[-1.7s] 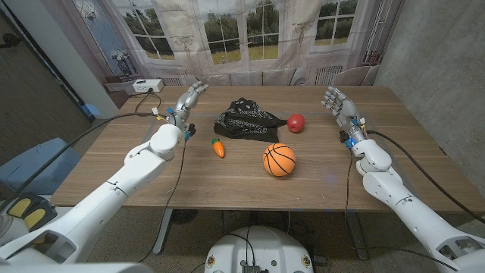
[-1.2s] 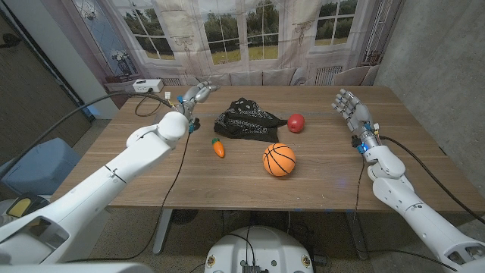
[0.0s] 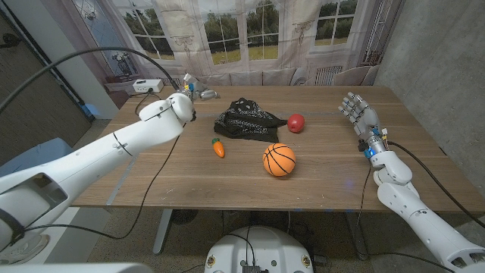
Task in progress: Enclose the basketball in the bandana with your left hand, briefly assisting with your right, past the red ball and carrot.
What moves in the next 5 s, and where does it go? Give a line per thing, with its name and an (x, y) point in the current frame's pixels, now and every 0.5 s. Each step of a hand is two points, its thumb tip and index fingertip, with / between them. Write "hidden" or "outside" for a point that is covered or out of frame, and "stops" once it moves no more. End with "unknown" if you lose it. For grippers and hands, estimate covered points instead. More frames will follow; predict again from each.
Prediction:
left robot hand: (219, 96)/(205, 88) (221, 101)/(211, 96) (222, 98)/(214, 96) (222, 101)/(215, 97) (225, 104)/(219, 99) (229, 109)/(224, 101) (233, 113)/(230, 104) (236, 116)/(233, 107) (237, 117)/(235, 110) (235, 112)/(233, 108) (237, 96)/(233, 92)
right robot hand: (339, 108)/(349, 93) (339, 106)/(349, 92) (342, 107)/(352, 93) (344, 110)/(355, 95) stops

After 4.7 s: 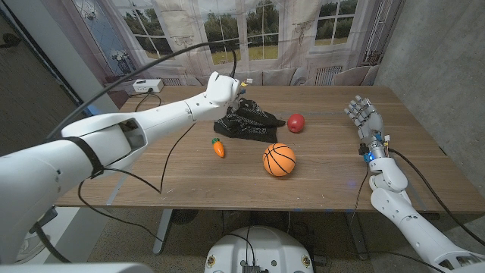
black paisley bandana: (247, 122) (247, 118) (249, 111) (250, 104) (249, 95) (249, 88) (251, 83) (255, 69) (259, 54) (266, 45) (274, 43)
left robot hand: (235, 111)/(233, 107) (238, 88)/(233, 85) (243, 72)/(236, 63) (247, 56)/(239, 42) (249, 41)/(242, 27) (247, 26)/(240, 17) (248, 18)/(242, 8) (252, 10)/(245, 4) (256, 1)/(250, 0) outside outside
right robot hand: (346, 111)/(357, 97) (348, 113)/(358, 98) (348, 118)/(355, 103) (348, 122)/(351, 108) (345, 124)/(346, 110) (337, 123)/(336, 110) (329, 121)/(326, 109) (320, 121)/(317, 109) (312, 121)/(307, 110) (306, 119)/(301, 108) (303, 115)/(298, 105)

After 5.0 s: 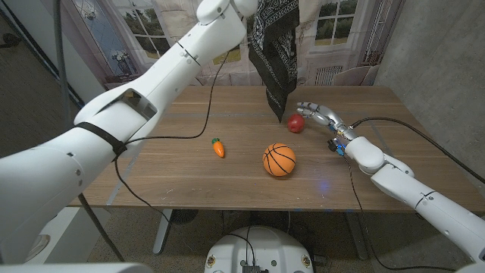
black paisley bandana: (274, 43) (277, 42) (282, 38) (285, 35) (283, 35) (282, 36) (288, 34) (291, 30) (296, 32) (302, 38) (293, 35)
red ball: (296, 123) (296, 123) (296, 123) (298, 122) (301, 122) (303, 123) (304, 124) (302, 123) (305, 124) stops
right robot hand: (302, 114)/(298, 105) (296, 111)/(294, 104) (289, 110)/(291, 104) (293, 108)/(297, 104) (299, 106)/(305, 105) (295, 102)/(304, 100) (288, 96)/(299, 93) (286, 94)/(297, 92) (286, 93)/(300, 93) (293, 97)/(308, 93) (299, 101)/(310, 95)

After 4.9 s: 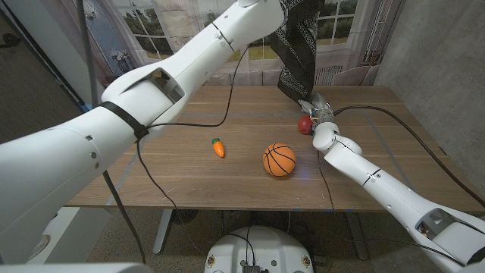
black paisley bandana: (296, 36) (285, 34) (281, 38) (286, 48) (296, 54) (304, 56) (310, 61) (313, 65) (323, 76) (333, 87) (324, 74)
left robot hand: outside outside outside outside outside (236, 8)/(230, 5) (226, 35)/(221, 27) (225, 54)/(221, 47) (233, 66)/(232, 60) (242, 77)/(243, 73) (249, 77)/(249, 69)
right robot hand: (299, 101)/(310, 95) (301, 102)/(308, 98) (310, 99)/(316, 94) (338, 92)/(344, 88) (368, 77)/(373, 71) (390, 54)/(397, 44) (399, 30)/(406, 18) (393, 15)/(400, 3) (376, 8)/(386, 1) (359, 0)/(371, 0) outside

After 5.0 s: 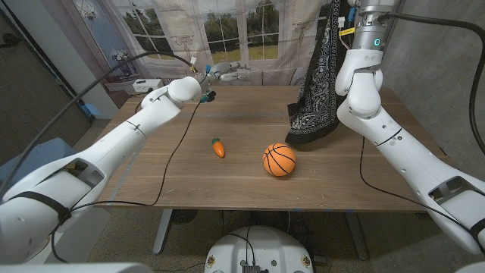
black paisley bandana: (324, 74) (303, 67) (307, 69) (295, 72) (286, 74) (282, 75) (281, 76) (281, 77) (285, 74) (291, 69) (297, 66)
red ball: hidden (307, 124) (307, 125) (309, 125) (311, 125) (318, 127) (325, 130) stops
left robot hand: (249, 77)/(249, 69) (258, 85)/(263, 70) (266, 72)/(264, 59) (274, 60)/(271, 54) (277, 54)/(274, 48) (277, 57)/(274, 48) (277, 62)/(275, 52) (277, 67)/(277, 57) (270, 57)/(268, 50) (259, 43)/(253, 36) (243, 27)/(237, 19)

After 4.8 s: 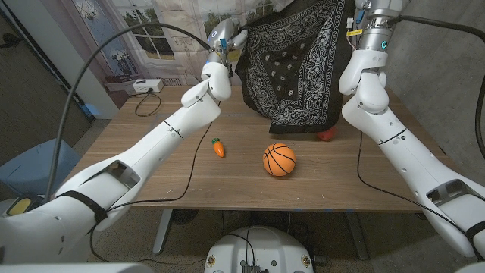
black paisley bandana: (296, 64) (299, 69) (298, 77) (303, 93) (307, 107) (304, 118) (298, 129) (294, 140) (291, 149) (290, 158) (291, 171)
left robot hand: (246, 32)/(241, 24) (238, 20)/(231, 12) (241, 24)/(236, 15) (257, 34)/(259, 27) (272, 45)/(280, 40) (280, 59)/(291, 57) (287, 72)/(300, 77) (287, 91)/(301, 93) (288, 115)/(302, 119) (294, 131)/(308, 139) (308, 137)/(325, 142)
right robot hand: (359, 0)/(368, 0) (377, 0)/(383, 0) (380, 18)/(386, 7) (387, 41)/(392, 30) (391, 63)/(395, 53) (382, 82)/(384, 73) (367, 98)/(368, 90) (358, 111)/(358, 103) (353, 122)/(354, 115) (342, 122)/(352, 118) (343, 111)/(361, 100)

